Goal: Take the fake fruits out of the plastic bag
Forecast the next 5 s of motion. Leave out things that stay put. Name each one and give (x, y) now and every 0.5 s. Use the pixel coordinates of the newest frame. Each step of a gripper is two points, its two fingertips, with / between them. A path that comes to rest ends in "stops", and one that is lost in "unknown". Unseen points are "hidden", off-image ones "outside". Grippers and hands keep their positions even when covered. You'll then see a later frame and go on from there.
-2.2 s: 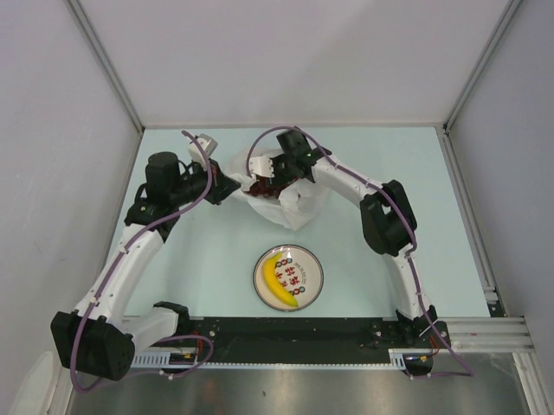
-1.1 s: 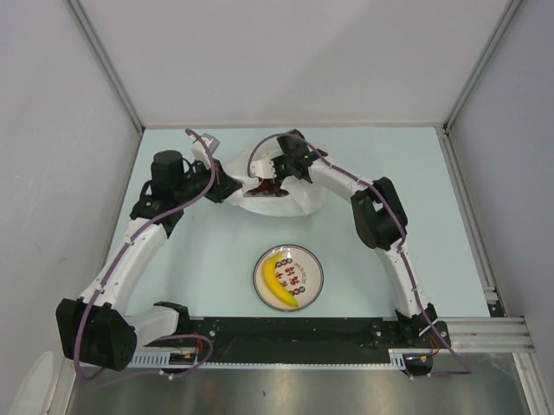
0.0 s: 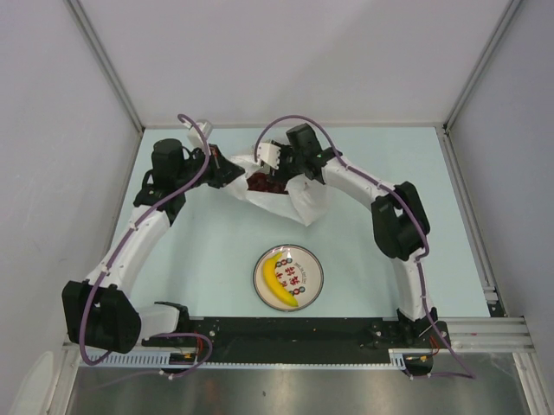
white plastic bag: (280, 182) (274, 175) (276, 179) (277, 177) (277, 175) (276, 174) (276, 172) (278, 171) (280, 171) (281, 177) (281, 176)
bunch of dark red grapes: (267, 184) (263, 181) (263, 186) (265, 184) (265, 179) (262, 172) (262, 171) (264, 177) (266, 179) stops
robot's left gripper: (244, 169)/(244, 169) (240, 172)/(240, 172) (237, 175)/(237, 175) (237, 171)/(237, 171) (240, 161)/(240, 161) (243, 152)/(243, 152) (244, 156)/(244, 156) (243, 154)/(243, 154) (247, 159)/(247, 159) (236, 173)/(236, 173) (237, 181)/(237, 181)
robot's right gripper: (280, 177)/(282, 157) (280, 171)/(277, 150) (282, 166)/(282, 166) (280, 141)/(280, 141) (275, 158)/(275, 158) (278, 170)/(285, 147) (284, 162)/(285, 160) (289, 156)/(289, 156) (281, 146)/(281, 146) (275, 188)/(277, 170) (278, 176)/(280, 155)

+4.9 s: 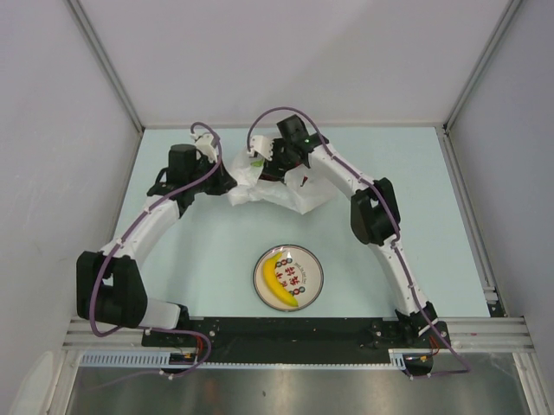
white plastic bag: (281, 176) (280, 176) (284, 172) (282, 170) (281, 171) (266, 157) (248, 157) (249, 178) stops
red dragon fruit: (294, 176) (295, 175) (302, 173) (290, 162) (280, 130) (300, 192) (319, 254) (302, 260) (289, 260) (283, 260) (282, 259)
bunch of dark red grapes: (268, 179) (269, 178) (269, 178) (267, 176) hidden hidden (259, 166) (252, 170) stops
yellow banana: (276, 281) (276, 281) (276, 281) (276, 281) (276, 281) (276, 281) (276, 281) (277, 283) (282, 287) stops
robot's left gripper: (236, 183)/(236, 183) (238, 176)/(238, 176) (240, 169)/(240, 169) (247, 150)/(247, 150) (247, 139)/(247, 139) (212, 119)/(212, 119) (191, 146)/(191, 146) (193, 159)/(193, 159) (194, 170)/(194, 170) (194, 171)/(194, 171) (193, 158)/(193, 158)
robot's right gripper: (276, 176)/(278, 156) (280, 169)/(280, 169) (291, 155)/(291, 155) (278, 138)/(278, 138) (269, 88)/(269, 88) (280, 176)/(280, 176) (299, 232)/(299, 232) (287, 243)/(287, 243) (261, 246)/(261, 246) (253, 256)/(263, 240) (304, 236)/(318, 225)

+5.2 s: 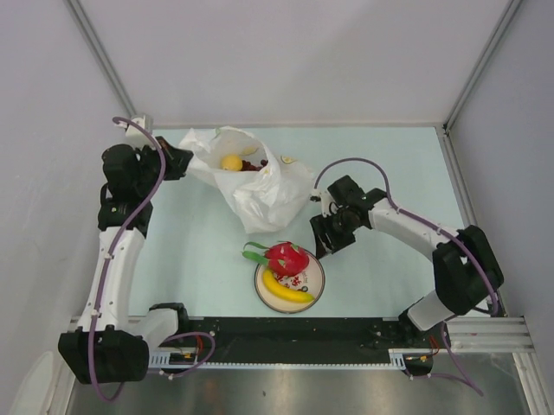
white plastic bag: (253, 176) (251, 179) (250, 179) (251, 178) (252, 178) (253, 178) (257, 168) (264, 142) (269, 90) (277, 149) (275, 167)
red dragon fruit: (282, 259) (282, 259) (285, 252) (293, 243) (298, 242) stops
round yellow fruit: (231, 164) (229, 166) (229, 166) (229, 166) (229, 166) (230, 165) (230, 167) hidden hidden (255, 142) hidden
bunch of dark red grapes: (253, 169) (249, 169) (248, 169) (248, 169) (249, 169) (251, 169) (258, 169) hidden hidden (275, 156) (276, 170)
round patterned plate: (290, 279) (290, 279) (292, 272) (297, 262) (301, 260) stops
yellow banana: (284, 290) (284, 290) (286, 283) (292, 273) (298, 271) stops
robot's left gripper: (191, 152)/(191, 152) (186, 153)/(186, 153) (185, 154)/(185, 154) (186, 153)/(186, 153) (194, 156)/(194, 156) (199, 158)/(199, 158) (196, 151)/(196, 151) (203, 119)/(203, 119) (208, 50)/(208, 50) (243, 179)/(243, 179) (229, 167)/(229, 167)
robot's right gripper: (317, 257)/(329, 251) (319, 262)/(326, 262) (316, 261)/(316, 261) (328, 250)/(328, 250) (326, 220)/(339, 217) (235, 170)/(237, 168) (271, 152)/(272, 150) (290, 133)/(292, 131) (323, 68)/(323, 68) (307, 159)/(307, 159) (286, 155)/(289, 153)

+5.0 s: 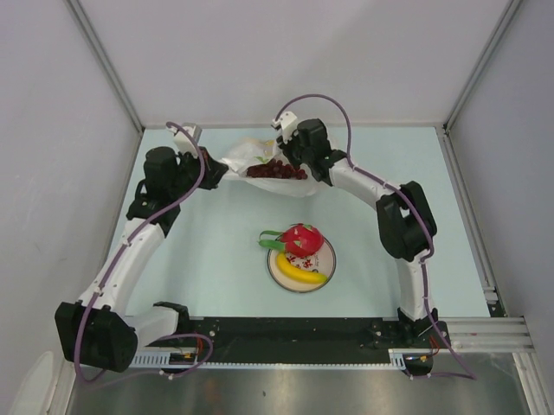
white plastic bag: (274, 168) (275, 162) (275, 161) (269, 167) (264, 162) (260, 166) (261, 167) (261, 165) (266, 158) (266, 158) (264, 170)
round yellow fruit: hidden hidden hidden (246, 165) (242, 169) (246, 176) (256, 180) (267, 185) (310, 223) (331, 251) (325, 259)
bunch of dark red grapes: (276, 171) (272, 172) (267, 174) (259, 180) (256, 181) (262, 180) (265, 178) (263, 177) (259, 173) (256, 173) (253, 176)
robot's left gripper: (227, 166)/(227, 166) (226, 170)/(226, 170) (227, 167)/(227, 167) (227, 196)/(227, 196) (225, 201)/(225, 201) (213, 188)/(213, 188) (213, 175)/(213, 175) (212, 171)/(212, 171) (210, 168)/(210, 168) (204, 168)/(204, 168) (201, 172)/(201, 172)
robot's right gripper: (284, 153)/(287, 151) (247, 163)/(265, 153) (241, 164)/(263, 158) (228, 168)/(249, 165) (228, 164)/(241, 162) (235, 167)/(248, 163) (254, 182)/(263, 175) (260, 191)/(263, 175) (316, 227)/(319, 207) (342, 268)/(340, 247) (329, 270)/(323, 250)

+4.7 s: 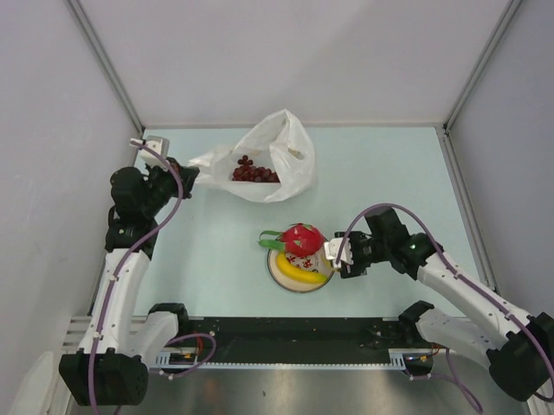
white plastic bag: (265, 160) (264, 176) (263, 176) (262, 178) (261, 181) (258, 189) (257, 192) stops
round yellow fruit: (332, 258) (322, 260) (316, 264) (315, 267) stops
robot's left gripper: (198, 168)/(198, 168) (201, 172)/(201, 172) (201, 171)/(201, 171) (203, 173)/(203, 173) (205, 184)/(205, 184) (206, 208)/(206, 208) (207, 211)/(207, 211) (205, 218)/(205, 218) (203, 208)/(203, 208) stops
robot's right gripper: (337, 267)/(333, 247) (325, 272)/(319, 253) (319, 279)/(311, 260) (321, 282)/(311, 253) (312, 257)/(313, 224) (255, 215)/(259, 203) (281, 192)/(282, 192) (237, 197)/(240, 194) (231, 204)/(232, 189) (233, 199)/(231, 188) (231, 185)/(231, 185)

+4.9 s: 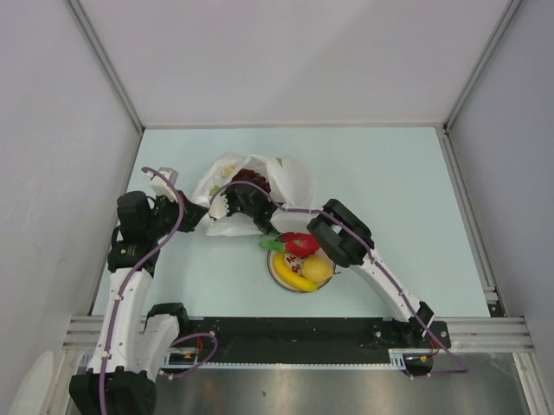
white plastic bag: (255, 194) (255, 195) (255, 197) (255, 196) (256, 193) (258, 192) (257, 193) (256, 194) (255, 193) (251, 190) (247, 186)
bunch of dark red grapes: (252, 182) (252, 182) (252, 182) (250, 182) (249, 180) (250, 181) (254, 187) (254, 187) (241, 185) (245, 215) (265, 260)
robot's left gripper: (206, 208)/(206, 208) (208, 205)/(208, 205) (210, 201)/(210, 201) (210, 197)/(210, 197) (209, 199)/(209, 199) (207, 209)/(207, 209) (208, 205)/(208, 205) (207, 198)/(207, 198) (208, 192)/(208, 192) (207, 186)/(207, 186) (205, 184)/(205, 184)
robot's right gripper: (229, 184)/(229, 184) (239, 164)/(239, 164) (241, 182)/(241, 176) (244, 197)/(243, 187) (231, 198)/(229, 187) (226, 185)/(225, 181) (238, 177)/(238, 177) (237, 166)/(237, 166) (221, 151)/(221, 151) (221, 178)/(221, 178) (243, 239)/(243, 239)

